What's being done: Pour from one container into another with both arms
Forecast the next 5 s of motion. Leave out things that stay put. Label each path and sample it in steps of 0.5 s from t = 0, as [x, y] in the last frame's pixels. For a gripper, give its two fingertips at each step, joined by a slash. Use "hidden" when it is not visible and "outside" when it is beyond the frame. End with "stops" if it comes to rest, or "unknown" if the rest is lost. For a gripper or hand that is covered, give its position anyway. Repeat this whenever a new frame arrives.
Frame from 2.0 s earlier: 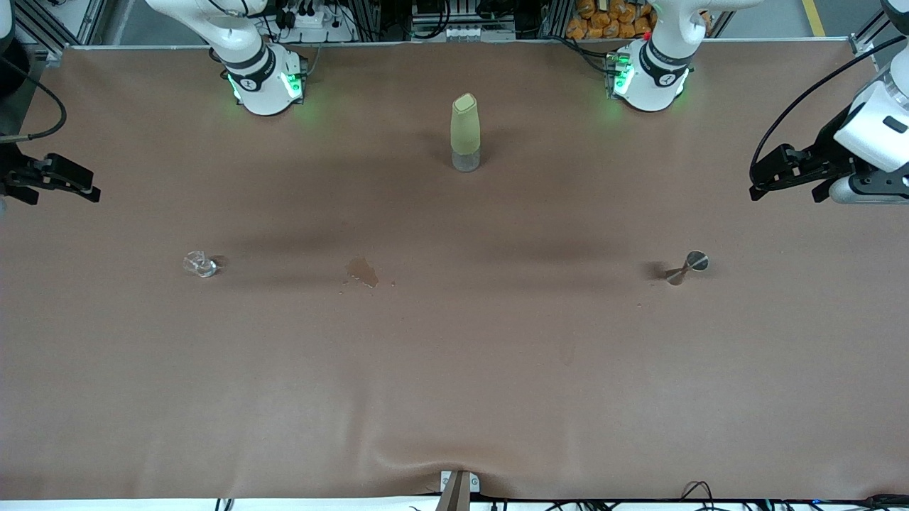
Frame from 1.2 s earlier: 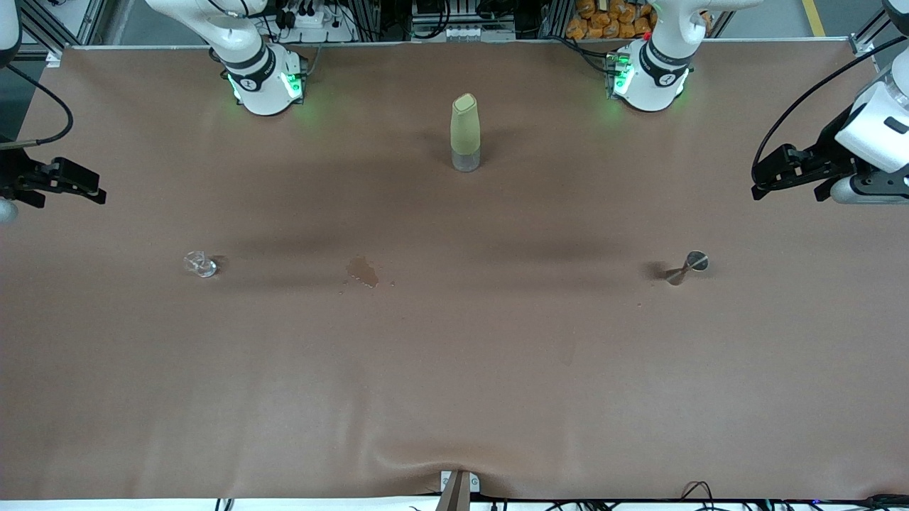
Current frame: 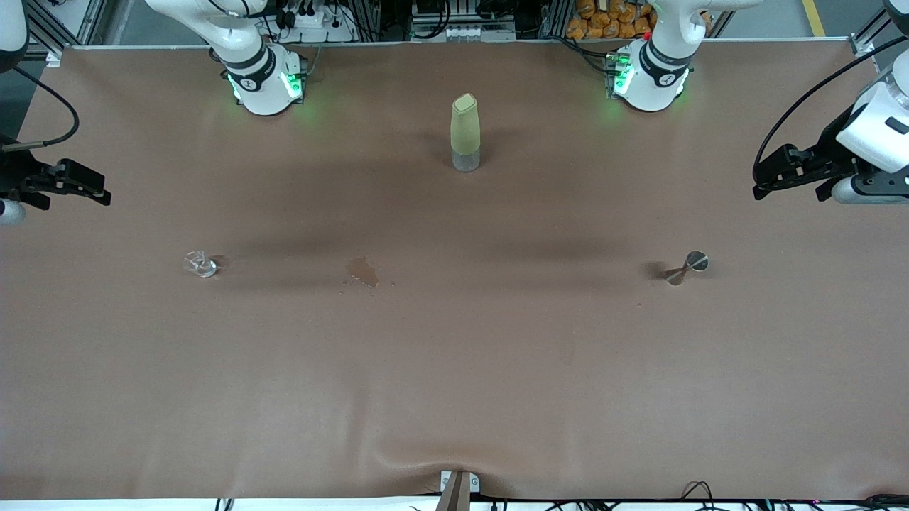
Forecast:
robot's left gripper: [758, 196]/[815, 196] [758, 196]/[815, 196] [758, 196]/[815, 196] [758, 196]/[816, 196] [760, 195]/[818, 196] [760, 195]/[818, 196] [764, 194]/[824, 196] [796, 193]/[855, 215] [798, 213]/[834, 249] [763, 242]/[782, 280] [737, 254]/[745, 295]
robot's right gripper: [50, 204]/[107, 200] [51, 203]/[108, 199] [49, 204]/[105, 200] [49, 203]/[106, 199] [46, 199]/[102, 194] [44, 200]/[100, 193] [38, 211]/[89, 193] [56, 234]/[95, 200] [78, 262]/[97, 220] [129, 277]/[138, 235] [150, 282]/[158, 243]

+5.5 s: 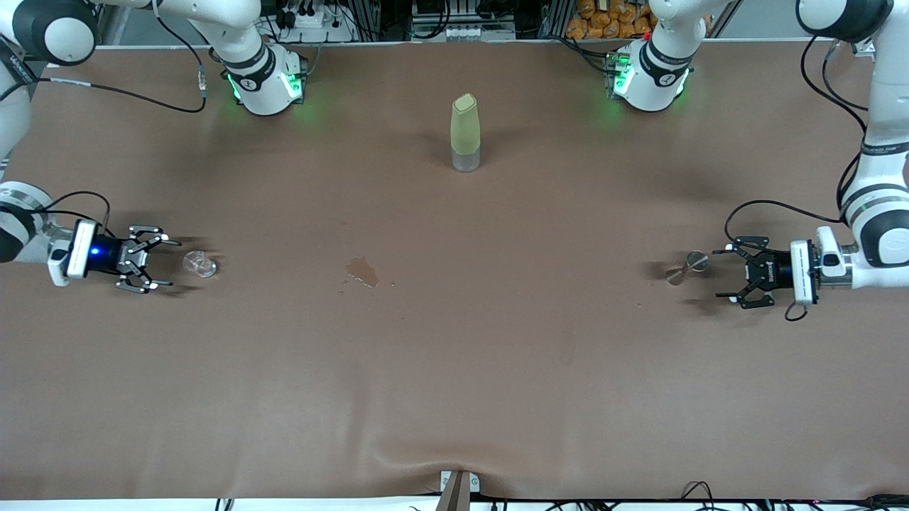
small clear glass: [200, 264] [200, 264] [200, 264] [200, 264] [200, 264] [199, 268] [193, 274] [169, 283] [173, 292] [198, 298] [231, 302]
metal jigger: [687, 268] [687, 268] [687, 268] [687, 268] [689, 274] [659, 284] [569, 295] [472, 279] [418, 262] [393, 258] [384, 260]
robot's left gripper: [713, 255]/[717, 294] [700, 256]/[704, 294] [689, 256]/[692, 293] [681, 261]/[683, 286] [678, 270]/[679, 280] [653, 280]/[653, 289] [568, 297]/[568, 307] [461, 280]/[463, 289] [414, 261]/[415, 270] [386, 259]/[388, 267] [379, 260]/[380, 268]
robot's right gripper: [171, 283]/[179, 246] [184, 281]/[191, 245] [194, 284]/[201, 248] [199, 286]/[206, 251] [200, 285]/[207, 255] [203, 281]/[208, 260] [199, 281]/[203, 262] [176, 292]/[179, 271] [176, 298]/[178, 276] [210, 310]/[211, 287] [237, 316]/[238, 291]

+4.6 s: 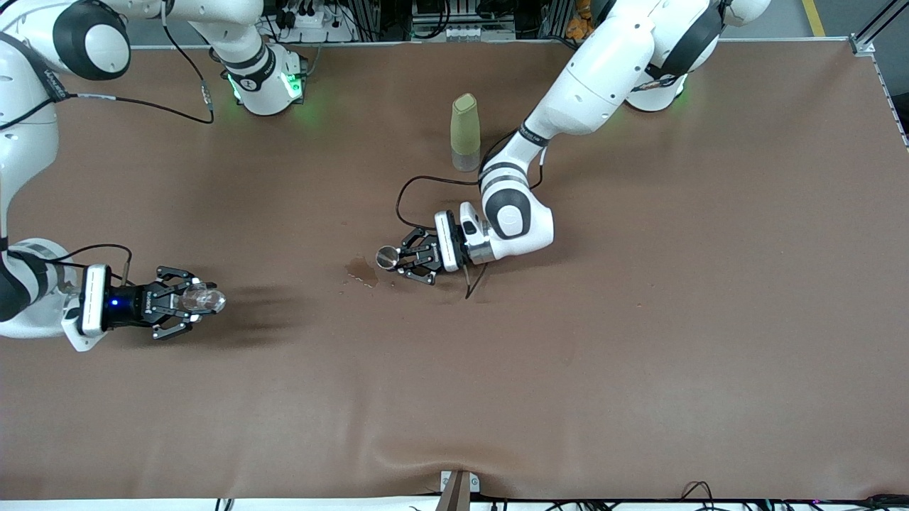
small clear glass: [205, 299] [239, 301] [276, 286] [321, 261] [349, 243] [362, 234] [371, 229] stops
robot's right gripper: [214, 311]/[215, 287] [247, 316]/[248, 292] [293, 300]/[294, 275] [333, 275]/[334, 251] [360, 256]/[361, 232] [384, 244]/[385, 220] [385, 241]/[386, 218] stops

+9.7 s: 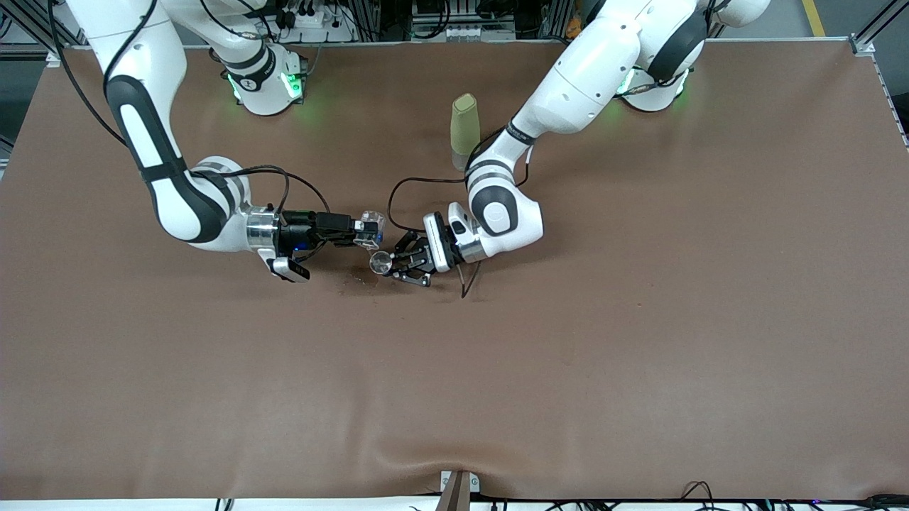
small clear glass: [371, 230] [372, 230] [372, 232] [369, 235] [309, 234] [239, 234] [196, 239] [176, 251] [185, 268] [194, 272] [196, 274]
metal jigger: [381, 263] [381, 264] [381, 265] [381, 267] [382, 270] [385, 275] [391, 281] [395, 285] [395, 285] [395, 285] [402, 289]
robot's left gripper: [381, 264]/[383, 273] [380, 265]/[382, 273] [380, 265]/[382, 274] [380, 269]/[382, 277] [380, 269]/[382, 278] [385, 278]/[387, 286] [392, 287]/[395, 295] stops
robot's right gripper: [385, 235]/[381, 228] [387, 234]/[383, 229] [387, 234]/[383, 232] [387, 236]/[384, 235] [319, 237]/[312, 231] [251, 239]/[244, 223] [195, 234]/[190, 212] [188, 264]/[187, 242] [195, 280]/[197, 260] stops

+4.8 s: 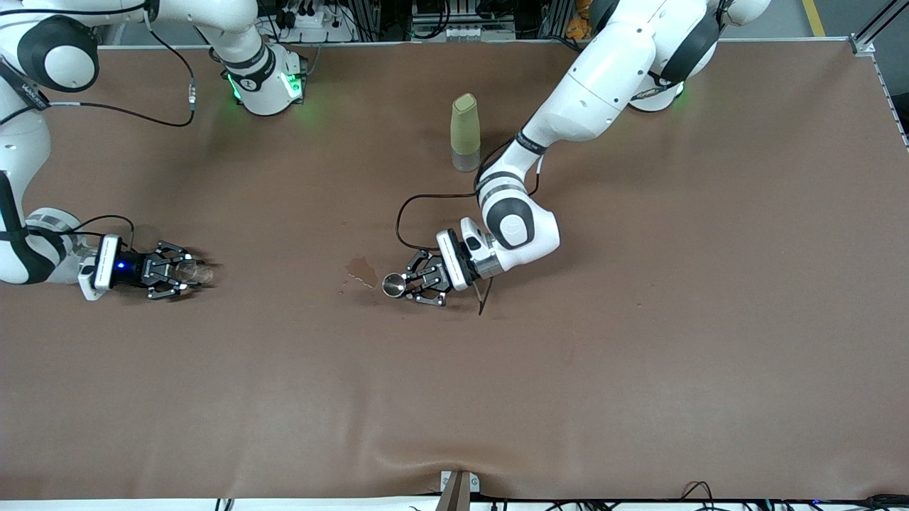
metal jigger: [395, 285] [410, 293] [426, 301] [457, 307] [518, 310] [578, 312] [627, 298] [676, 284] [698, 275] [704, 271] [704, 271]
robot's left gripper: [392, 287]/[395, 295] [392, 287]/[395, 295] [412, 302]/[415, 310] [443, 308]/[445, 317] [492, 310]/[494, 319] [568, 307]/[569, 317] [641, 292]/[641, 302] [670, 282]/[672, 291] [695, 272]/[697, 280] stops
robot's right gripper: [199, 283]/[202, 264] [198, 285]/[202, 263] [190, 292]/[195, 263] [168, 298]/[175, 261] [130, 300]/[135, 259] [86, 294]/[89, 249] [57, 264]/[69, 219] [66, 239]/[98, 206] [56, 215]/[105, 199] [49, 170]/[106, 169] [16, 166]/[72, 166]

